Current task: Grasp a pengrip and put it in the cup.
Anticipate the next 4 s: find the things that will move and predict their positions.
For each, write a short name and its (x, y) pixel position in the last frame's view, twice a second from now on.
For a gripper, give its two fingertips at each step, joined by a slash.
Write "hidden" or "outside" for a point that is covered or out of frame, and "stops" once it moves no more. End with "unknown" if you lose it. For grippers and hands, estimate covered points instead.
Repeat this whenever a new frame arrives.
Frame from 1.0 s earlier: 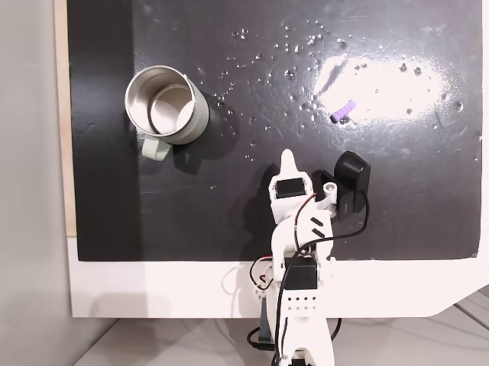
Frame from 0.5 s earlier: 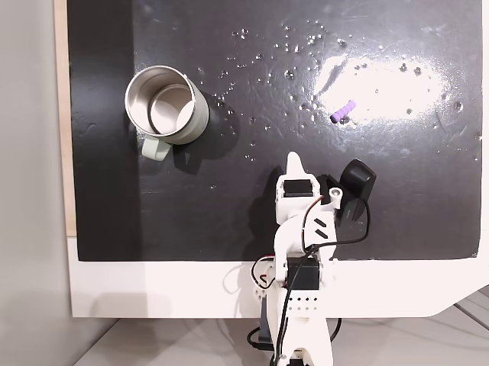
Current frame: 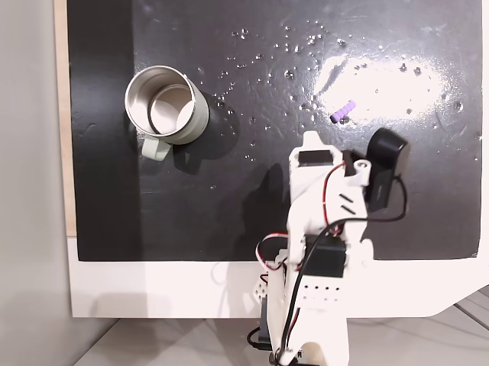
gripper: (313, 139)/(313, 139) (346, 120)/(344, 96) (348, 125)/(344, 101) (347, 125)/(343, 107) (346, 126)/(346, 126) (335, 87)/(335, 87) (220, 95)/(220, 95) (169, 102)/(169, 102) (163, 99)/(156, 89)

